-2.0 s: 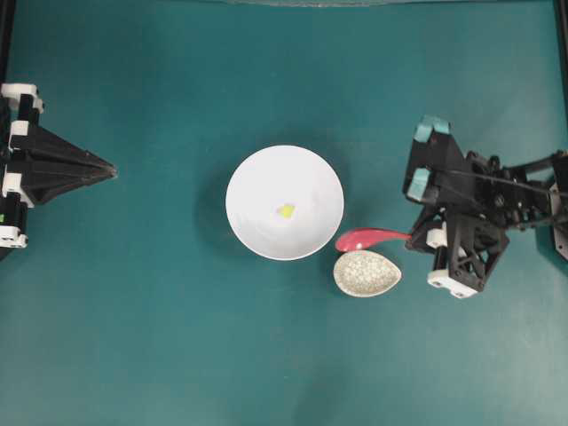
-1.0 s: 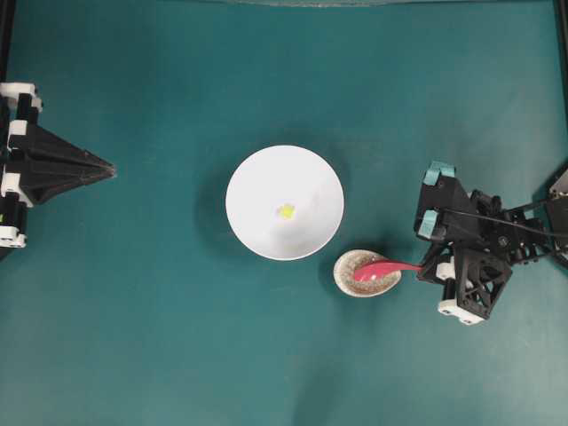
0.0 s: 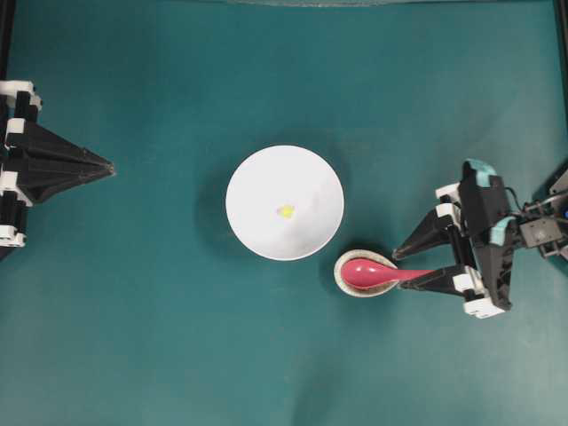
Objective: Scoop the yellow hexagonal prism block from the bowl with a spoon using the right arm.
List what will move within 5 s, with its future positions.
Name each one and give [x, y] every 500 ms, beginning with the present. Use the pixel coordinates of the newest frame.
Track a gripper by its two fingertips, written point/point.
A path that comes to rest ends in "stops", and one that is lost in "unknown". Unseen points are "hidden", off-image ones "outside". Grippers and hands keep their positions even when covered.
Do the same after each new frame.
red spoon: [398, 274] [398, 274] [398, 274] [398, 274] [398, 274] [398, 274] [398, 274] [398, 274] [396, 271] [387, 250] [361, 214]
robot's right gripper: [409, 296]/[398, 245] [427, 279]/[415, 229] [424, 297]/[417, 247] [423, 298]/[417, 247] [417, 296]/[415, 247] [415, 297]/[413, 248] [415, 294]/[413, 251] [415, 294]/[412, 252] [414, 288]/[412, 257] [404, 266]/[404, 234] [374, 225]/[376, 193]

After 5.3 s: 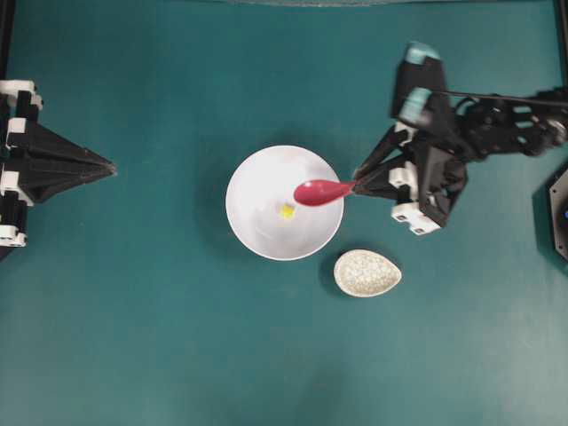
red spoon: [343, 189] [337, 195] [330, 201] [319, 203] [301, 199] [292, 193] [289, 189] [291, 190] [300, 181] [314, 146] [315, 144]
yellow hexagonal block: [286, 211] [286, 211] [286, 211] [280, 208] [265, 201] [254, 192] [250, 187] [260, 189] [263, 181] [270, 148] [272, 146]
robot's right gripper: [360, 200]/[364, 171] [343, 208]/[347, 180] [342, 208]/[347, 181] [334, 213]/[339, 186] [311, 204]/[316, 176] [299, 194]/[305, 167] [300, 190]/[306, 163] [302, 198]/[307, 169] [310, 193]/[314, 162] [340, 158]/[343, 120] [341, 158]/[343, 120]

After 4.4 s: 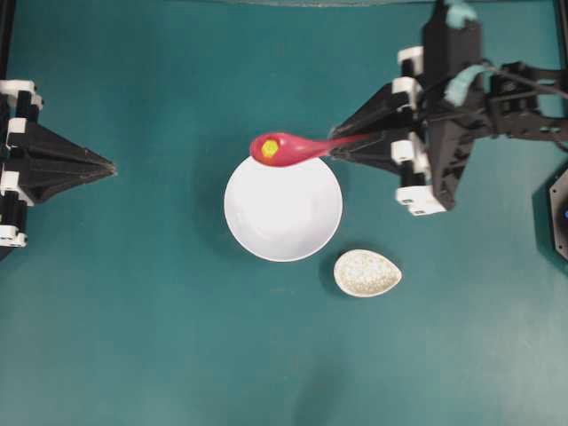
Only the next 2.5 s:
robot's left gripper: [113, 160]/[112, 170] [113, 160]/[112, 170] [113, 160]/[112, 170] [112, 160]/[111, 170] [111, 160]/[110, 170] [101, 159]/[100, 169]

